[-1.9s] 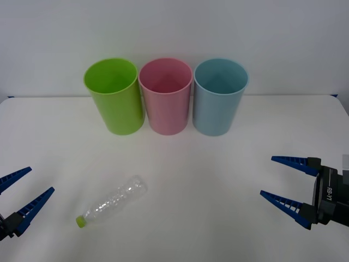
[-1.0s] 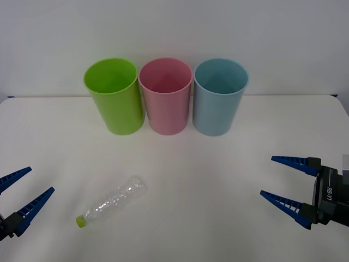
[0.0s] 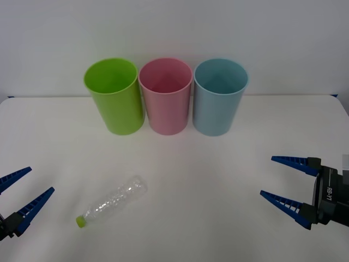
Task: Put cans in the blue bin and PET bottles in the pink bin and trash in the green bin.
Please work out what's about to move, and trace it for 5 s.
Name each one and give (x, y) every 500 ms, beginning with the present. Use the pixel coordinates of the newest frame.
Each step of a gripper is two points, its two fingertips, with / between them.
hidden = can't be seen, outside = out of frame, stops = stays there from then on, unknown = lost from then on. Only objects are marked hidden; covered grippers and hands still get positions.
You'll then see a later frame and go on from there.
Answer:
robot's left gripper: (51, 190)/(30, 170) (51, 190)/(30, 170) (45, 196)/(21, 175) (60, 202)/(31, 180) (68, 212)/(39, 189) (66, 216)/(39, 191) (71, 216)/(47, 195) (76, 211)/(56, 180) (72, 216)/(57, 182) (77, 227)/(62, 193) (81, 215)/(68, 183)

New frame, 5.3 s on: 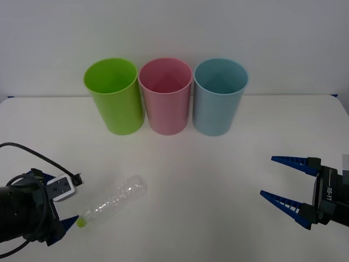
clear PET bottle with green cap: (113, 201) (113, 201) (113, 201) (113, 201) (113, 201) (113, 201) (113, 201) (113, 201) (116, 198) (117, 195) (121, 181)
robot's left gripper: (76, 216)/(63, 184) (81, 224)/(70, 192) (100, 214)/(87, 185) (99, 218)/(88, 191) (113, 216)/(102, 189) (119, 212)/(107, 187) (127, 213)/(114, 190) (125, 203)/(119, 191) (126, 197)/(125, 196) (128, 191)/(128, 190) (131, 179)/(131, 178)

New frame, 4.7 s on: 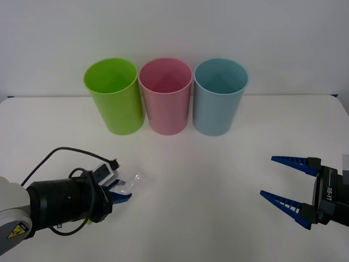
clear PET bottle with green cap: (117, 194) (123, 175) (129, 144) (136, 108) (142, 69) (148, 37) (154, 25) (159, 32) (164, 57) (169, 82) (171, 96)
robot's left gripper: (128, 190)/(128, 189) (132, 171)/(131, 170) (135, 140)/(135, 139) (138, 106)/(137, 106) (150, 60)/(149, 60) (152, 28)/(152, 28) (159, 17)/(158, 17) (163, 14)/(162, 13) (173, 10)/(148, 5) (176, 10)/(145, 4) (157, 15)/(128, 9)

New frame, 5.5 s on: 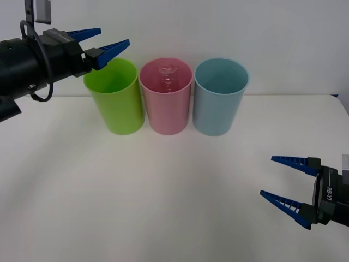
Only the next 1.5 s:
robot's left gripper: (127, 43)/(101, 31) (97, 99)/(75, 80) (81, 148)/(62, 124) (76, 189)/(55, 162)

